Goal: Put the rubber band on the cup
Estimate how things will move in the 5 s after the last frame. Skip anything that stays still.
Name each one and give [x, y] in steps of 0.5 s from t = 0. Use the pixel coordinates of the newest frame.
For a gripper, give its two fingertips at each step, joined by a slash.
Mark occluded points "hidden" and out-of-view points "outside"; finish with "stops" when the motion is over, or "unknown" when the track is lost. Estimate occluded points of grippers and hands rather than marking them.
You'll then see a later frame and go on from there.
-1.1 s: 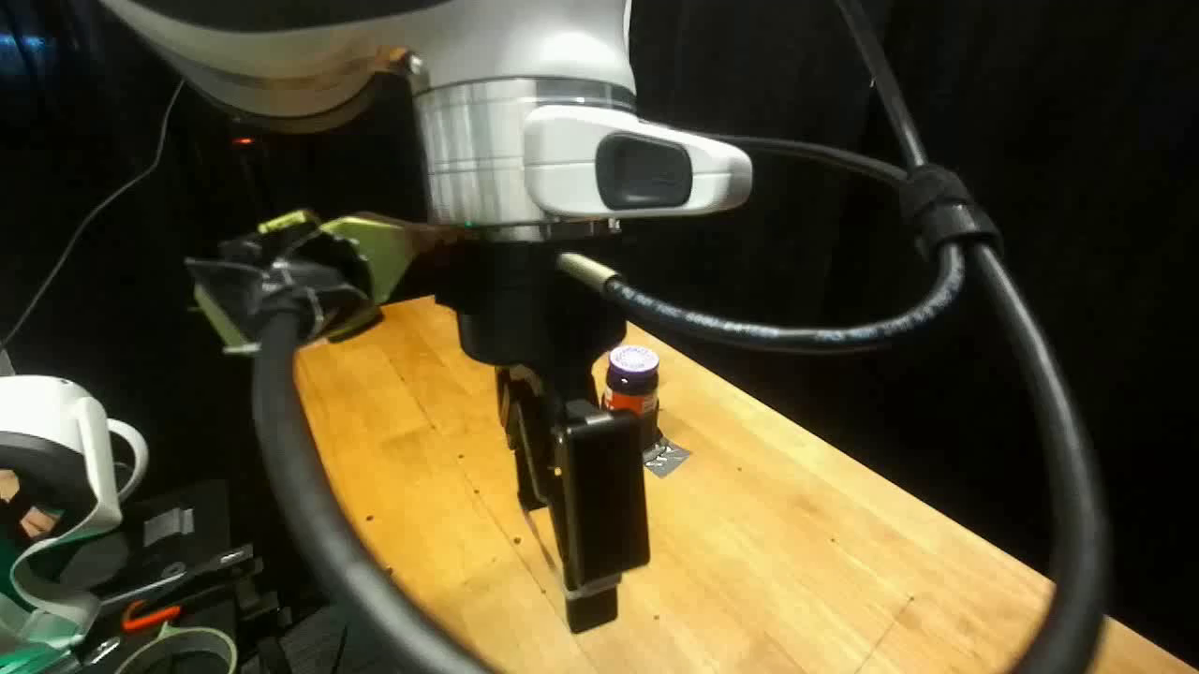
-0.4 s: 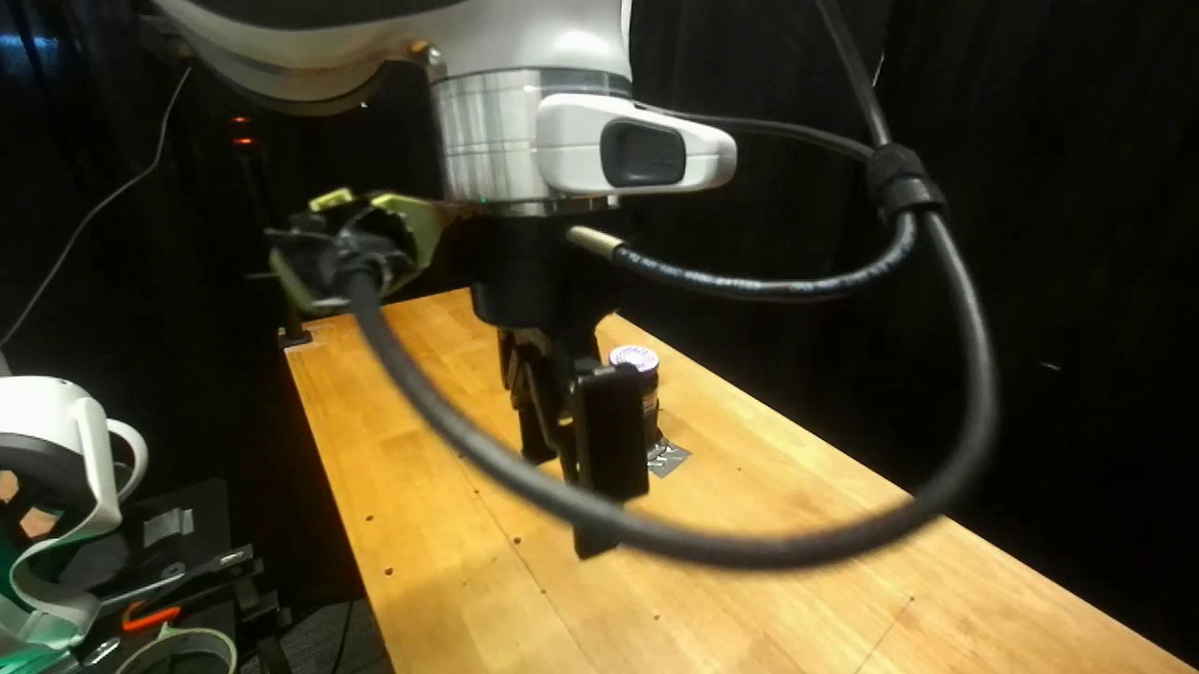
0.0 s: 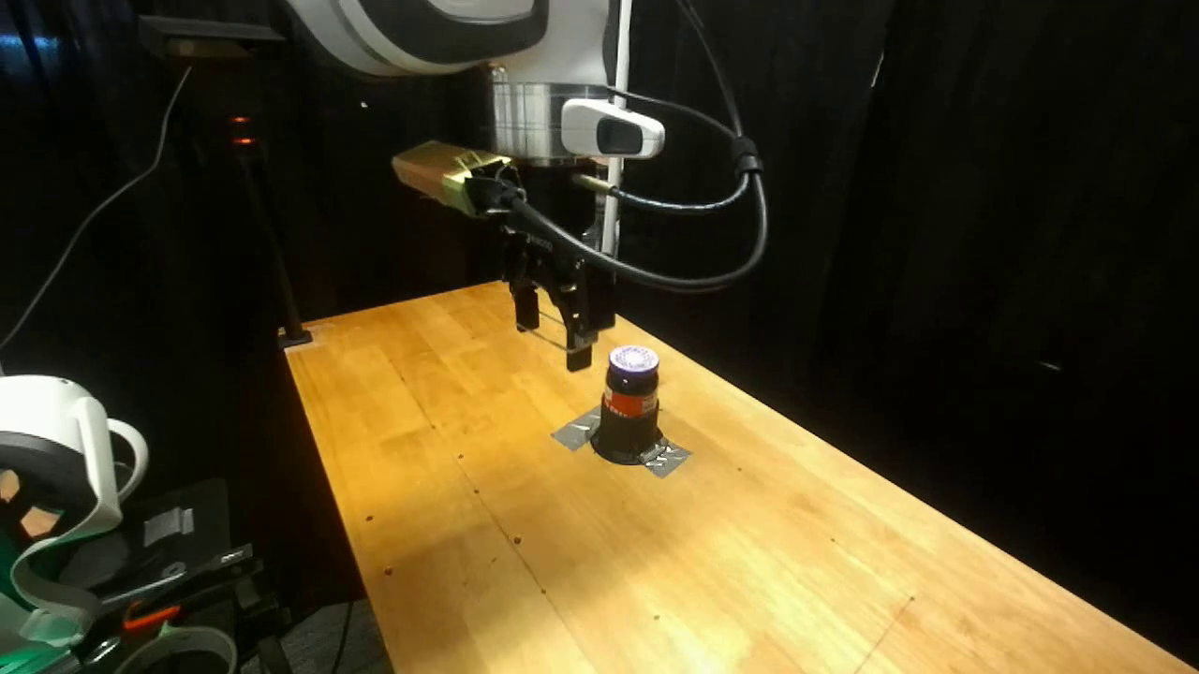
thin rubber band: [553, 337] [596, 323] [647, 338] [656, 351] [646, 360] [640, 363] [642, 363] [643, 365] [643, 367] [648, 367] [652, 369]
gripper: [580, 371]/[531, 334] [614, 338]/[569, 313] [675, 358]/[630, 335] [680, 376]/[633, 349] [665, 390]/[618, 357] [657, 395]/[611, 360] [661, 393]/[615, 358] [659, 395]/[614, 360] [659, 397]/[616, 360] [664, 397]/[623, 361] [675, 395]/[636, 359]

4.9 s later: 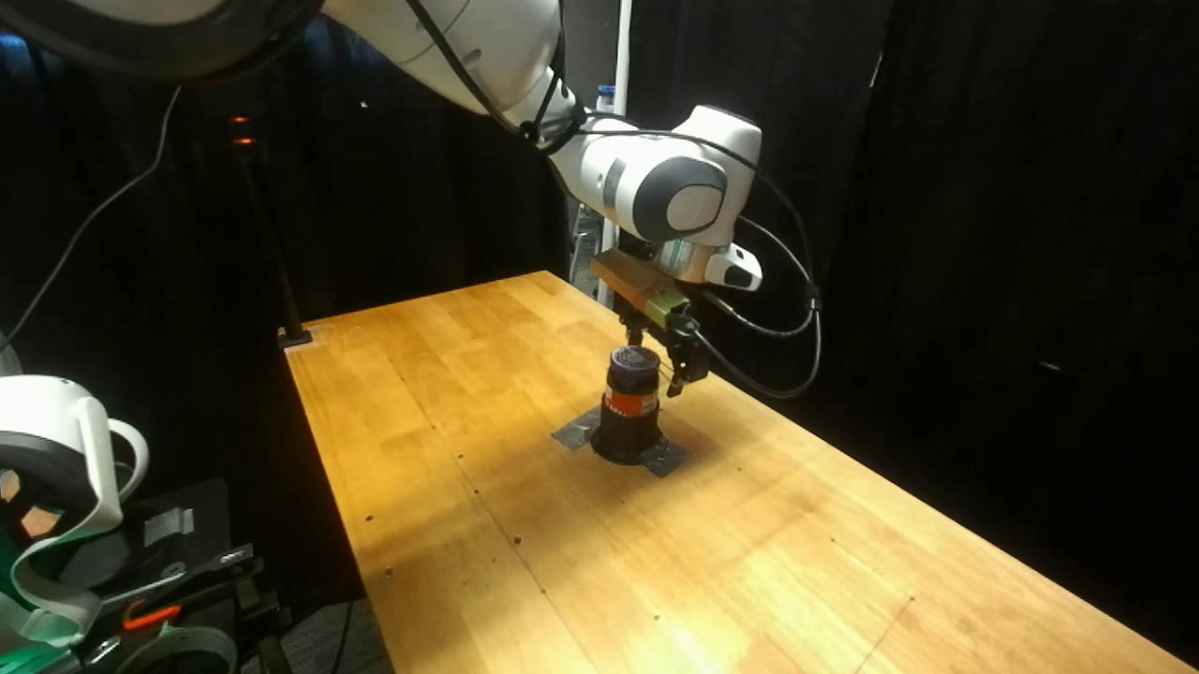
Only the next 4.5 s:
thin rubber band: [654, 367] [649, 374] [642, 379] [636, 386] [631, 393] [628, 398] [629, 401] [633, 390] stops
gripper: [672, 395]/[633, 359] [666, 404]/[628, 368] [659, 410]/[620, 372] [651, 411]/[614, 372] [636, 416]/[600, 375] [621, 432]/[591, 396] [614, 425]/[604, 414] [617, 383]/[613, 379] [613, 369]/[609, 365] [620, 419]/[600, 398]

